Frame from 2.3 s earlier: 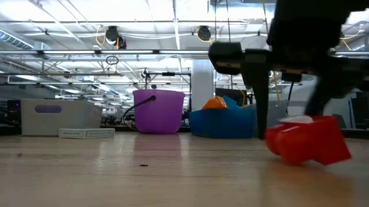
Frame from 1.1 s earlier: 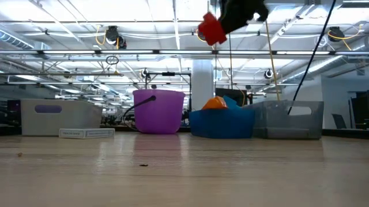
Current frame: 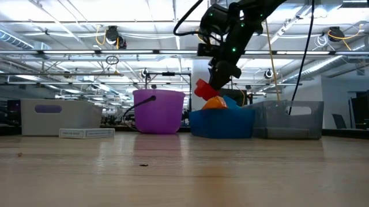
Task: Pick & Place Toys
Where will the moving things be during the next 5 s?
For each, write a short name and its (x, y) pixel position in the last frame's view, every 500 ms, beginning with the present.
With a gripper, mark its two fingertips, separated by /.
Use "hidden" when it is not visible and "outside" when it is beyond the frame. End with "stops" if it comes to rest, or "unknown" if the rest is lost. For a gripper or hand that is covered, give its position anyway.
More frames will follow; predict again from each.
red toy block: (206, 91) (206, 106) stops
robot's right gripper: (209, 95)/(209, 94) (211, 95)/(210, 93) (209, 72)/(209, 70) (210, 29)/(209, 31) (237, 23)/(233, 27) outside outside outside outside outside outside

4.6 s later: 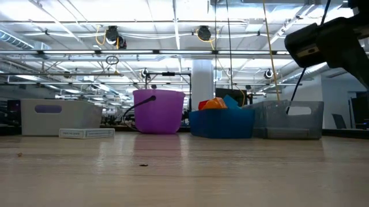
chunky yellow toy block: hidden hidden hidden hidden hidden (257, 54) (249, 73) (242, 93) (238, 104) stops
robot's right gripper: outside outside outside outside outside/(359, 118) (260, 51)/(251, 56) (235, 77)/(233, 79) (234, 101)/(232, 101) (233, 89)/(230, 90) (228, 24)/(228, 41) outside

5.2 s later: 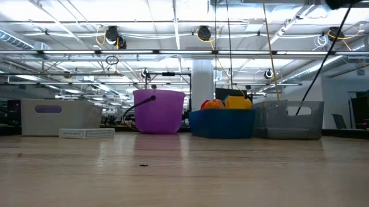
flat yellow toy block: hidden hidden hidden hidden (298, 48) (234, 1) (228, 8) (225, 14) (220, 28) (205, 52) (197, 76)
robot's left gripper: outside outside outside outside outside outside (216, 13)/outside (217, 17)/(222, 2) (217, 20)/(220, 10) (199, 57)/(203, 50) (191, 73)/(196, 69)
robot's right gripper: outside outside outside outside (321, 59)/(304, 68) (238, 3)/(234, 10) (233, 13)/(230, 17) (231, 15)/(229, 19) (232, 9)/(229, 18) outside outside/(310, 7)

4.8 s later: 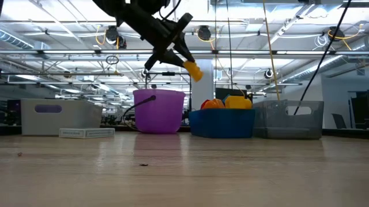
flat yellow toy block: (193, 70) (202, 84) (197, 91) (200, 104) (201, 111) stops
robot's left gripper: (190, 67)/(195, 62) (200, 80)/(205, 79) (197, 84)/(201, 84) (197, 97)/(203, 97) (195, 92)/(207, 91) (216, 60)/(230, 49) (232, 41)/(247, 27) (246, 20)/outside (247, 16)/outside (245, 19)/outside (248, 16)/outside
robot's right gripper: outside outside/(327, 7) outside outside outside outside outside outside outside outside outside

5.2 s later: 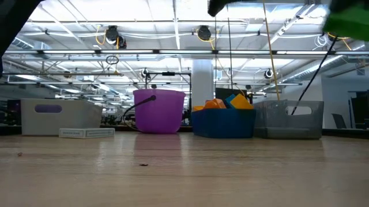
large green toy block: (352, 22) hidden hidden hidden hidden hidden hidden hidden (220, 88) (224, 91) (227, 94)
robot's left gripper: (254, 0)/outside outside outside outside outside outside (222, 51)/(227, 44) (217, 85)/(222, 81) (217, 97)/(223, 94) (221, 95)/(229, 91) (224, 90)/(233, 83)
robot's right gripper: (342, 18)/(334, 33) outside outside outside outside outside outside outside/(306, 25) outside/(334, 38) outside/(341, 42) outside/(340, 38)

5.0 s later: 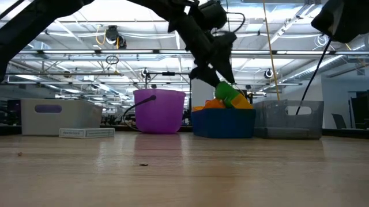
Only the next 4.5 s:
small green toy block: hidden hidden hidden hidden hidden hidden hidden hidden (217, 87) (211, 97)
robot's left gripper: (224, 90)/(233, 83) (219, 35)/(227, 21) outside outside outside outside outside outside outside outside
robot's right gripper: outside/(340, 38) outside outside outside outside/(360, 129) outside (266, 44)/(256, 49) (225, 48)/(225, 51) (222, 83)/(223, 84) (226, 88)/(227, 88)

